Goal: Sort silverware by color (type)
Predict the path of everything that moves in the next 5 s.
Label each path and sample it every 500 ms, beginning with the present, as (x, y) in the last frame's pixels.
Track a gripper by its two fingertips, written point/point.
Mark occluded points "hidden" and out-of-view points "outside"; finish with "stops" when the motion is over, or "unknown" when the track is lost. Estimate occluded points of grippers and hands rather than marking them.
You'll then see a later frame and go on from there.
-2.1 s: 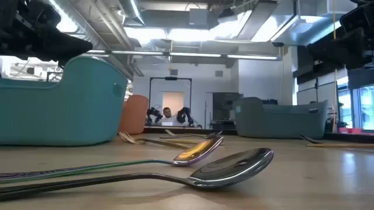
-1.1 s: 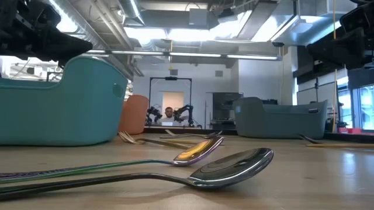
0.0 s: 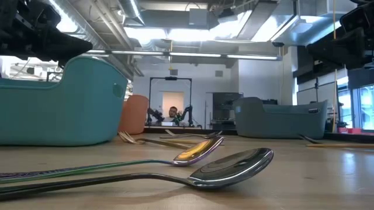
teal plastic bin: (58, 105) (58, 105) (58, 105) (58, 105) (58, 105) (58, 105) (58, 105) (58, 105) (58, 101) (59, 97) (59, 103)
robot's left gripper: (91, 46)/(91, 46) (93, 47)/(92, 47) (97, 27)/(97, 27) (105, 9)/(105, 9) outside (177, 6)/(178, 3) (206, 39)/(210, 34) (199, 83)/(202, 80) (185, 118)/(187, 117) (189, 110)/(190, 108) (171, 68)/(172, 65)
robot's right gripper: (310, 52)/(310, 52) (310, 51)/(310, 51) (302, 44)/(302, 45) (298, 46)/(298, 46) (298, 54)/(298, 54) (297, 51)/(297, 52) (302, 63)/(293, 71) (300, 69)/(292, 76) stops

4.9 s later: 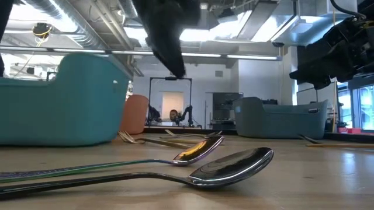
teal plastic bin: (59, 103) (60, 104) (61, 102) (64, 103) (68, 105) stops
gold fork: (172, 141) (172, 141) (173, 141) (178, 141) (185, 141) (186, 141) (186, 141) (184, 141) (193, 138) (236, 117) (253, 109)
bronze-gold fork: (155, 142) (155, 142) (156, 142) (159, 142) (163, 143) (164, 143) (164, 143) (164, 143) (170, 143) (199, 142) (207, 142)
robot's left gripper: (181, 76)/(183, 74) (118, 72)/(116, 70) (118, 96)/(116, 93) (143, 54)/(143, 47) (194, 71)/(197, 63) (193, 127)/(196, 125) (189, 144)/(192, 143) (188, 146)/(189, 146) (196, 143)/(196, 143) (241, 116)/(242, 116) (258, 110)/(259, 109)
robot's right gripper: (298, 71)/(291, 77) (298, 71)/(291, 77) (298, 71)/(291, 77) (298, 71)/(291, 77) (298, 78)/(291, 83) stops

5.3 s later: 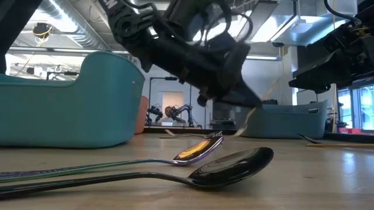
gold fork: (257, 107) (252, 62) (200, 47) (159, 69) hidden hidden hidden hidden hidden hidden hidden
robot's left gripper: (260, 103)/(261, 103) (256, 58)/(257, 57) (200, 47)/(201, 47) (155, 70)/(156, 70) (123, 94)/(124, 94) (110, 104)/(111, 105) (124, 88)/(126, 89) (174, 58)/(177, 56) (208, 74)/(211, 70) (220, 121)/(226, 118) (214, 137)/(221, 136)

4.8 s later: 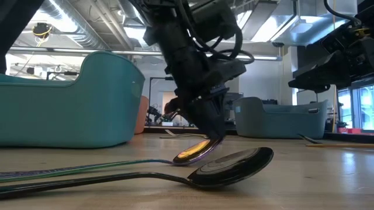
bronze-gold fork: (208, 142) (208, 142) (207, 142) (205, 141) (216, 132) (218, 92) (190, 70) (148, 67) (122, 71) hidden hidden
robot's left gripper: (216, 138)/(223, 136) (211, 137)/(218, 137) (211, 143)/(217, 143) (213, 148)/(214, 148) (223, 132)/(224, 132) (232, 93)/(232, 92) (200, 68)/(200, 68) (154, 65)/(155, 65) (125, 78)/(126, 78) (116, 94)/(117, 94) (109, 104)/(109, 105)
robot's right gripper: (296, 81)/(290, 86) (296, 81)/(290, 86) (296, 81)/(290, 86) (296, 81)/(290, 86) (295, 82)/(289, 86) (296, 81)/(290, 86) (296, 85)/(290, 89) (294, 85)/(289, 89) (292, 85)/(288, 89) stops

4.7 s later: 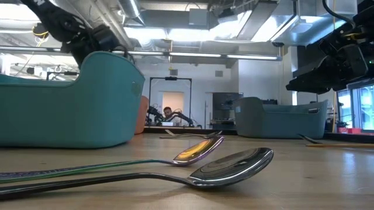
robot's left gripper: (112, 101)/(112, 101) (108, 104)/(110, 105) (118, 88)/(121, 89) (140, 57)/(141, 55) (145, 44)/(145, 41) (135, 60)/(134, 56) stops
robot's right gripper: (291, 85)/(287, 89) (290, 85)/(287, 89) (287, 84)/(286, 86) (273, 71)/(275, 73) (230, 78)/(234, 79) (192, 105)/(197, 105) (192, 131)/(196, 130) (199, 133)/(200, 132) (204, 134)/(206, 132) (199, 136)/(201, 136) (199, 138)/(199, 138)

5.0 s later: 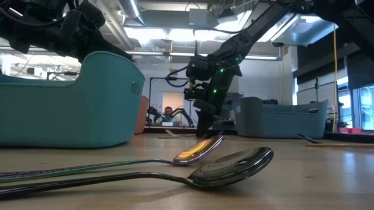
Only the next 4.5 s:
pale gold fork: (195, 135) (193, 120) (190, 102) (186, 85) (182, 67) (182, 67) (182, 67) (170, 66) (159, 65) hidden
robot's left gripper: (134, 61)/(132, 58) (134, 61)/(133, 58) (137, 60)/(139, 54) (140, 50)/(143, 42) (164, 47)/(169, 41) (170, 45)/(175, 39) (173, 42)/(173, 42) (168, 38)/(168, 38) (154, 36)/(154, 36) (125, 61)/(125, 62)
robot's right gripper: (199, 138)/(199, 138) (197, 119)/(197, 119) (195, 97)/(195, 97) (183, 69)/(183, 69) (182, 67)/(182, 67) (182, 67)/(182, 67) (182, 67)/(182, 67) (200, 57)/(201, 58) (225, 86)/(225, 87) (230, 92)/(229, 93)

